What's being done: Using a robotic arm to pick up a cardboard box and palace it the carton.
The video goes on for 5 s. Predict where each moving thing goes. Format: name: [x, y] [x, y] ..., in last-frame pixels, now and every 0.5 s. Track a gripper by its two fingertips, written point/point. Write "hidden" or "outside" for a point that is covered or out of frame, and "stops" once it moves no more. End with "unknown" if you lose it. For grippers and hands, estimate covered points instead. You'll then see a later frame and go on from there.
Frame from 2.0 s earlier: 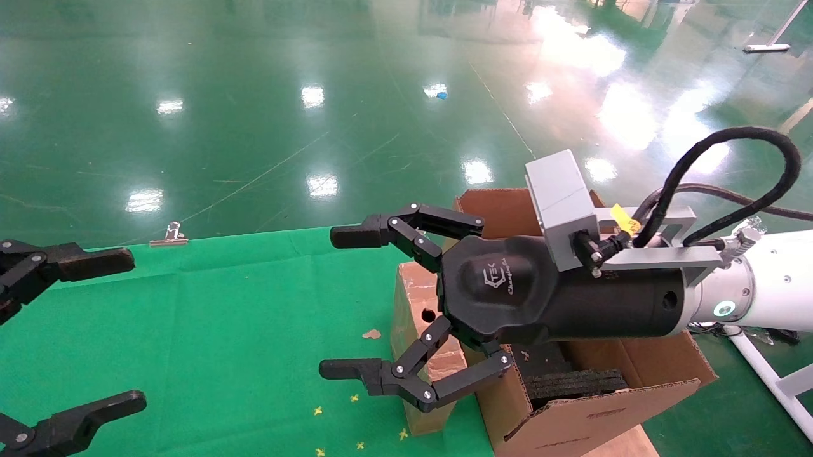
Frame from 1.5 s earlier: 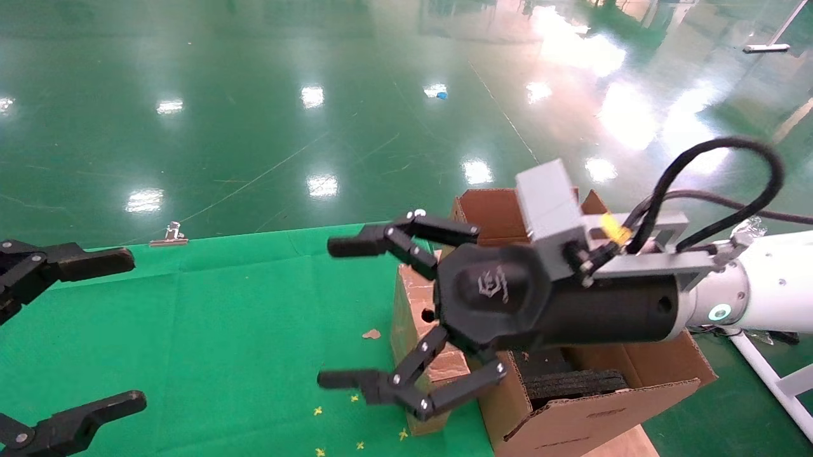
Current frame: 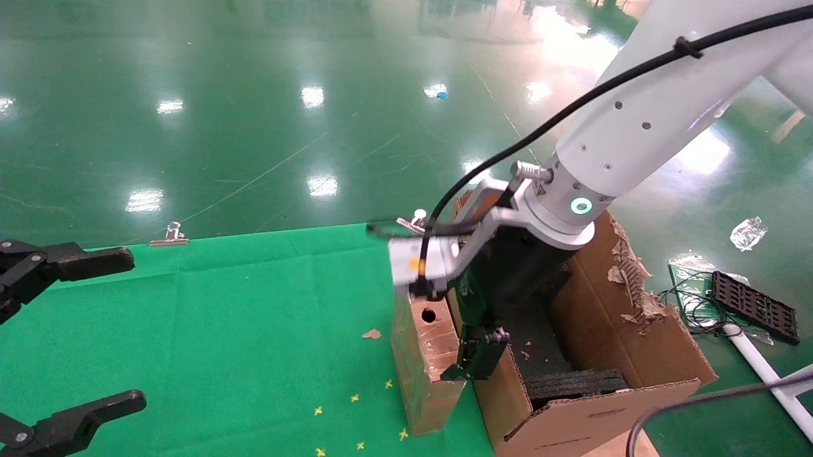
small brown cardboard box: [426, 347] [426, 347] [429, 346] [434, 347] [439, 349] [455, 277] [569, 157] [619, 258] [616, 290] [606, 313] [596, 320]
robot's left gripper: outside/[29, 321] outside/[29, 321] outside/[29, 321] outside/[31, 322] [51, 440]/[46, 332] [68, 403]/[65, 354] [71, 382]/[70, 371] [71, 381]/[70, 372] [69, 399]/[66, 357] [54, 436]/[49, 334] outside/[32, 323]
robot's right gripper: [444, 368]/[435, 308] [416, 331]/[442, 295] [415, 344]/[443, 311] [430, 353]/[454, 318] [441, 352]/[458, 327] [443, 258]/[452, 248] [566, 170]/[575, 166] [619, 246]/[628, 244] [626, 283]/[635, 281] [609, 311]/[617, 309] [599, 321]/[606, 318]

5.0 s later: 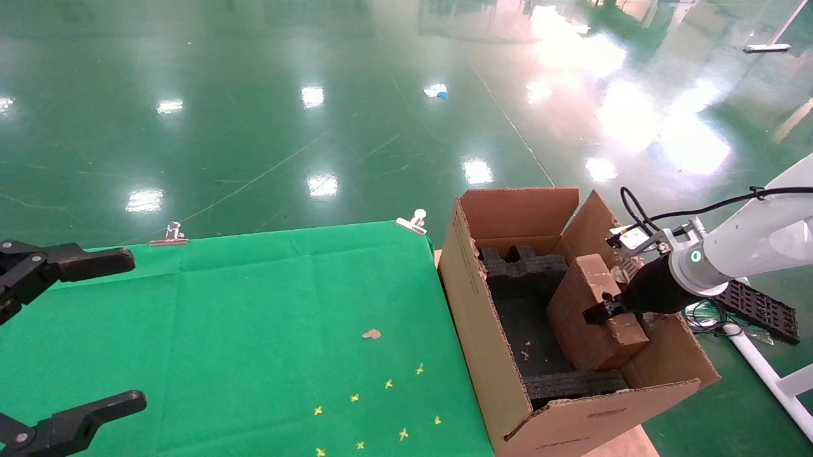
small brown cardboard box: [596, 320] [600, 320] [568, 352] stops
robot's right gripper: [599, 321]/[606, 318] [603, 320]/[614, 317] [594, 267]/[617, 259] [583, 147]/[618, 126] [498, 165]/[527, 138] [412, 212]/[435, 177] [359, 261]/[376, 208] [339, 335]/[347, 248] [340, 383]/[342, 274] [339, 373]/[343, 268] [339, 370]/[342, 267]

